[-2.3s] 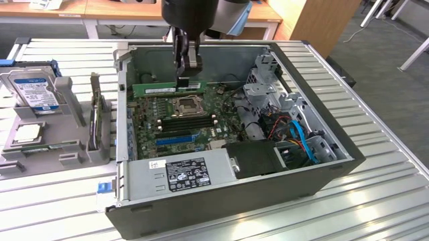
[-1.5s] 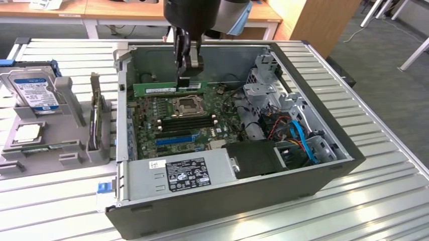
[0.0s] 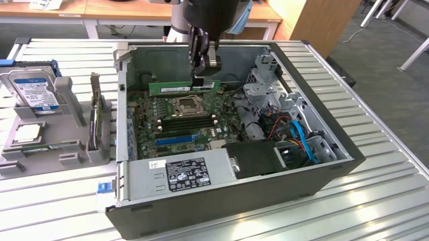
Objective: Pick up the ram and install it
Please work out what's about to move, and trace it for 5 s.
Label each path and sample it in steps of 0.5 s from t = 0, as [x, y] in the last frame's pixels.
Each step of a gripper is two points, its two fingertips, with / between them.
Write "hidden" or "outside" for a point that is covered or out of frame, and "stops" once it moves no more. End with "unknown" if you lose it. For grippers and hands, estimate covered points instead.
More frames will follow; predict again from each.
green RAM stick: [185, 88] [187, 88] [187, 87] [187, 85] [186, 82] [186, 80] [185, 78] [184, 76] [184, 75] [186, 75] [189, 75]
black robot gripper: [198, 86]/[198, 84] [200, 86]/[200, 84] [200, 85]/[200, 83] [199, 84]/[199, 81] [198, 81]/[198, 78] [197, 79]/[197, 76] [197, 76]/[197, 73] [196, 74]/[196, 72] [195, 73]/[195, 71] [197, 73]/[197, 70] [200, 73]/[200, 70]

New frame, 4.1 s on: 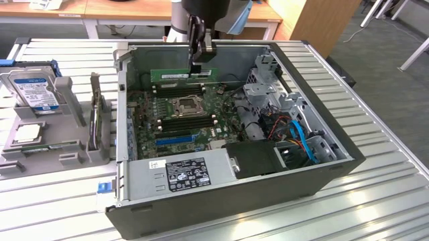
green RAM stick: [184, 75] [187, 75] [189, 75] [191, 74] [192, 75] [192, 77] [192, 79] [192, 80] [192, 82] stops
black robot gripper: [195, 73]/[195, 70] [198, 73]/[198, 70] [201, 73]/[201, 70] [203, 72]/[203, 70] [204, 73]/[204, 71] [204, 75]/[204, 72] [204, 77]/[204, 74] [204, 78]/[204, 76] [203, 80]/[203, 77] stops

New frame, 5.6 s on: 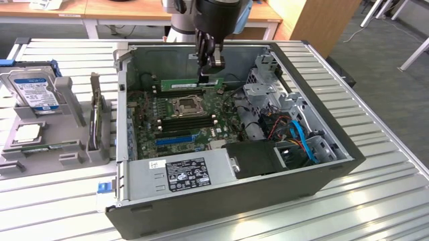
green RAM stick: [192, 84] [194, 84] [194, 84] [194, 85] [194, 85] [194, 87] [193, 90] [193, 92] [193, 95] [192, 97] [192, 100]
black robot gripper: [204, 83]/[204, 80] [205, 83]/[205, 80] [205, 83]/[205, 80] [205, 83]/[205, 81] [205, 84]/[205, 81] [205, 86]/[205, 83] [205, 88]/[205, 86] [204, 91]/[204, 88] [204, 93]/[204, 91] [204, 96]/[204, 93] [203, 98]/[203, 96]

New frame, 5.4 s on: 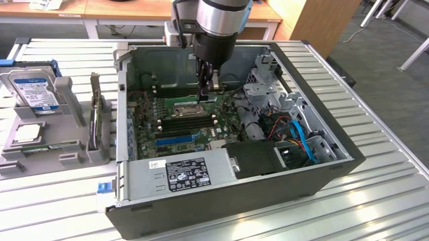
green RAM stick: [192, 102] [192, 104] [192, 107] [192, 109] [192, 110] [192, 112] [191, 112] stops
black robot gripper: [203, 100]/[203, 98] [203, 103]/[203, 100] [203, 105]/[203, 103] [202, 107]/[202, 105] [202, 109]/[202, 106] [202, 111]/[202, 108] stops

